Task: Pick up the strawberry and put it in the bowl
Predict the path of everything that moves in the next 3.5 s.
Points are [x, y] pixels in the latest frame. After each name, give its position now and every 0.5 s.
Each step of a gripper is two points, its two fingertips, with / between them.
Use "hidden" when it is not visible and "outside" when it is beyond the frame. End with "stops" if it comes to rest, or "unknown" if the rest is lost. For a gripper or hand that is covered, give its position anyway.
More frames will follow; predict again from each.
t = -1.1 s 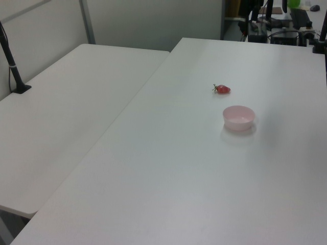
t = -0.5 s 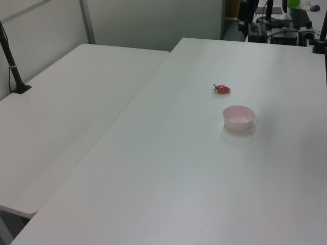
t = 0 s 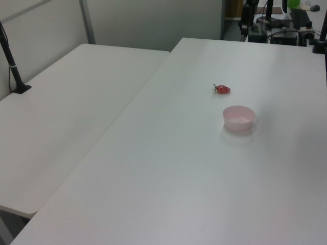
red strawberry: [222, 89] [222, 89] [222, 89] [221, 90] [220, 87] [223, 89] [235, 101] [240, 111]
gripper: [249, 26]/[244, 35] [247, 45]/[241, 54] [233, 75]/[228, 85] [223, 88]/[219, 96] [216, 89]/[213, 93] [219, 87]/[217, 91] [232, 105]/[231, 111] [240, 103]/[239, 113]

